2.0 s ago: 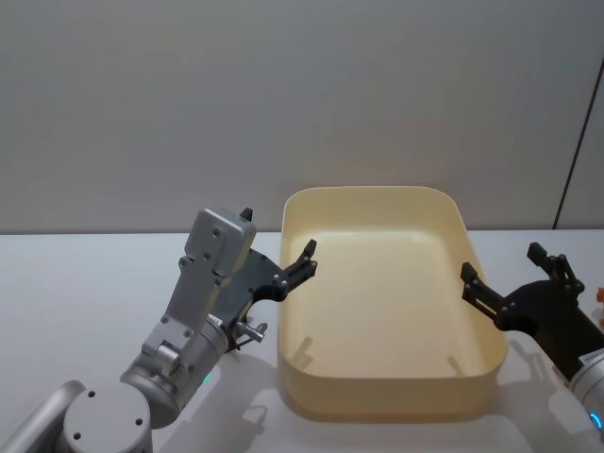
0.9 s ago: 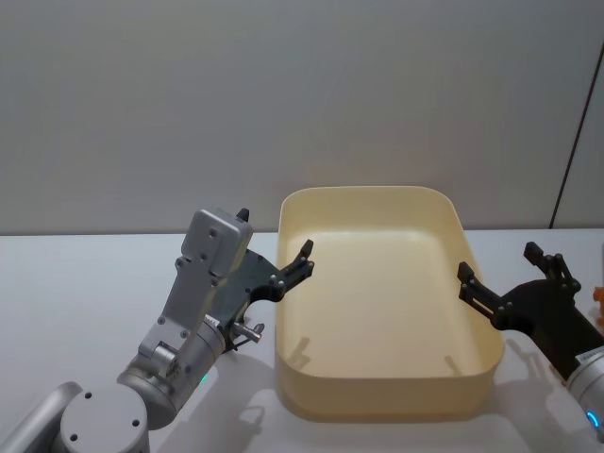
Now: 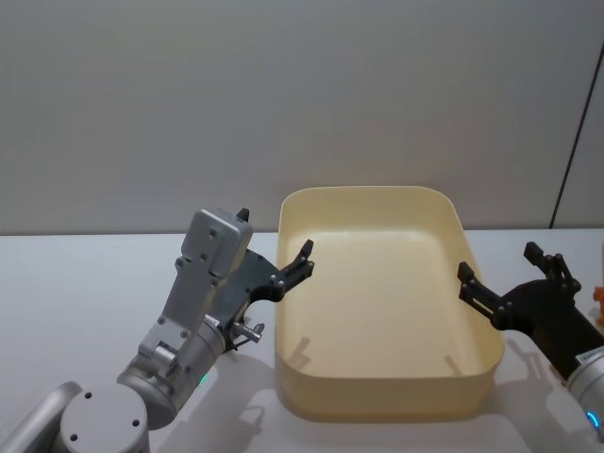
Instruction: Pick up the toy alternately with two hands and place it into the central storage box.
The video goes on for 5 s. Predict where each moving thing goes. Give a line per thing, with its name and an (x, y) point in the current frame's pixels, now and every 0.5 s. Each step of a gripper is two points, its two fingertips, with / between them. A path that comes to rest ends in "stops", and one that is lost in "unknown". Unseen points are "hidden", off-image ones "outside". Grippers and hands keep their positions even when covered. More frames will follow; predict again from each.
yellow toy cow: (567, 341) (567, 341) (567, 341) (567, 341) (567, 341) (567, 341) (563, 336) (562, 325) (574, 288) (549, 233) (446, 257)
robot's right gripper: (463, 265)/(526, 245) (494, 264)/(557, 246) (546, 283)/outside (571, 317)/outside (557, 330)/outside (534, 335)/(595, 323) (536, 334)/(574, 325) (544, 332)/(564, 327) (558, 290)/(579, 287) (528, 234)/(549, 229) (435, 236)/(458, 227)

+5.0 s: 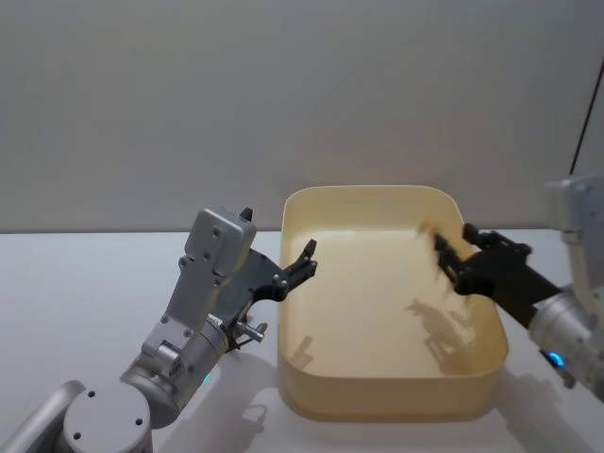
yellow toy cow: (446, 257) (418, 316) stops
orange and white toy animal: hidden (602, 312) (602, 312) (602, 312) (602, 312) (602, 312) (602, 312) (602, 312) (594, 302) (550, 255) (498, 229)
robot's right gripper: (435, 236)/(458, 227) (398, 243)/(444, 222) (468, 229)/(526, 213) (566, 248)/outside outside outside outside outside outside (575, 261)/(594, 256) (492, 228)/(509, 222)

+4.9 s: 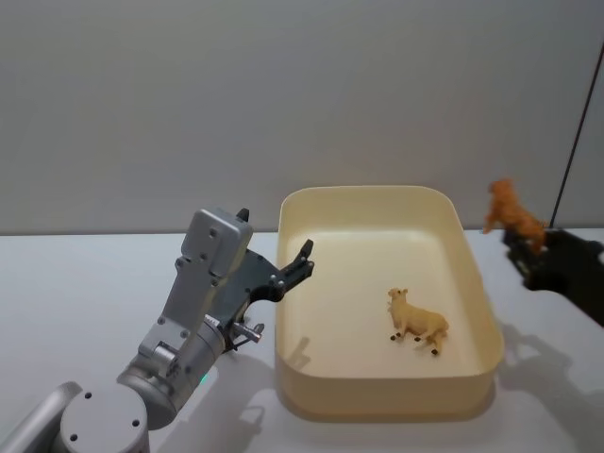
yellow toy cow: (418, 320) (418, 320) (393, 313) stops
orange and white toy animal: (514, 218) (432, 275) (447, 327) (443, 326) stops
robot's left gripper: (242, 215)/(303, 244) (242, 215)/(303, 244) (242, 215)/(303, 244) (242, 215)/(303, 244) (238, 223)/(298, 254) (222, 239)/(281, 265) (214, 257)/(272, 278) (197, 275)/(254, 291) (193, 290)/(249, 305) (203, 294)/(247, 305) (217, 298)/(236, 302)
robot's right gripper: (509, 228)/(527, 223) (432, 245)/(453, 236) (398, 259)/(442, 238) (433, 232)/(487, 212) (451, 219)/(506, 202) (457, 215)/(512, 199) stops

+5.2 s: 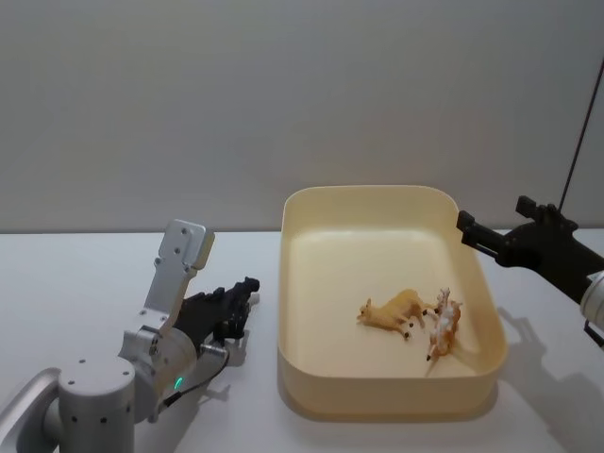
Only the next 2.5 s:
black toy cow: (236, 306) (241, 258) (246, 211) (276, 180) (309, 203) (331, 297)
robot's left gripper: (217, 297)/(234, 300) (209, 258)/(226, 262) (220, 195)/(238, 200) (262, 169)/(279, 175) (295, 193)/(310, 203) (294, 202)/(321, 223)

